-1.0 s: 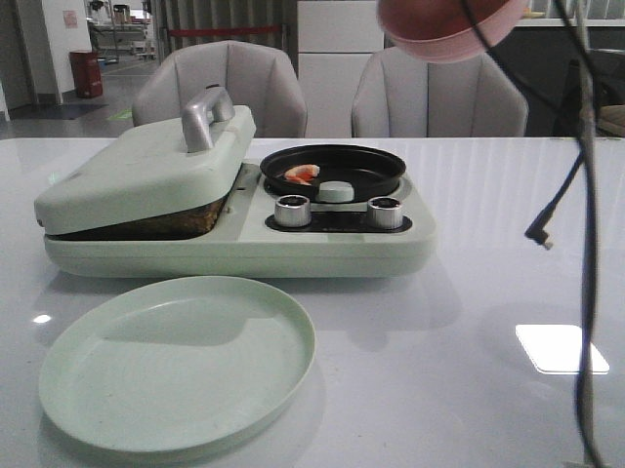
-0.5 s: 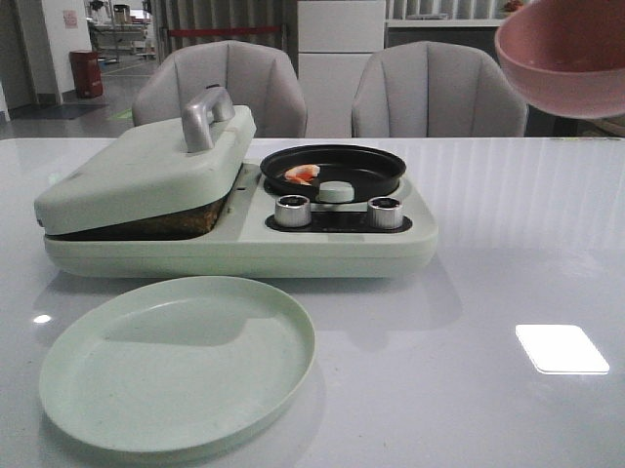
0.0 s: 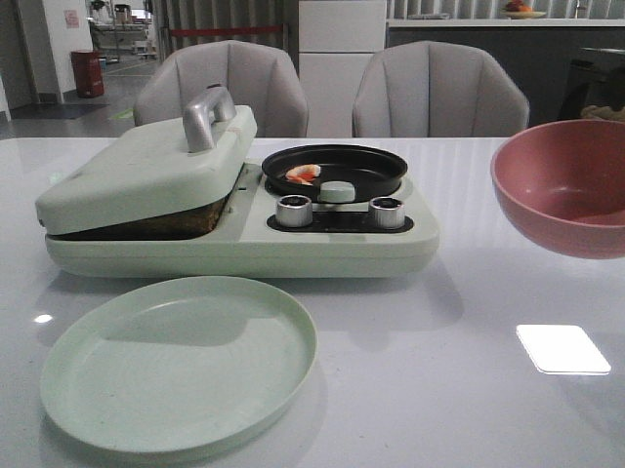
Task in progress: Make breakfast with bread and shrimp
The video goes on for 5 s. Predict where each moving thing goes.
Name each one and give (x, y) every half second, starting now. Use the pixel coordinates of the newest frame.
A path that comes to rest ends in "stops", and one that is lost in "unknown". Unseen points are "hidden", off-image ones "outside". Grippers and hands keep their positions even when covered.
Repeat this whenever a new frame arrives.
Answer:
pink bowl: (582, 188) (553, 248) (576, 263) stops

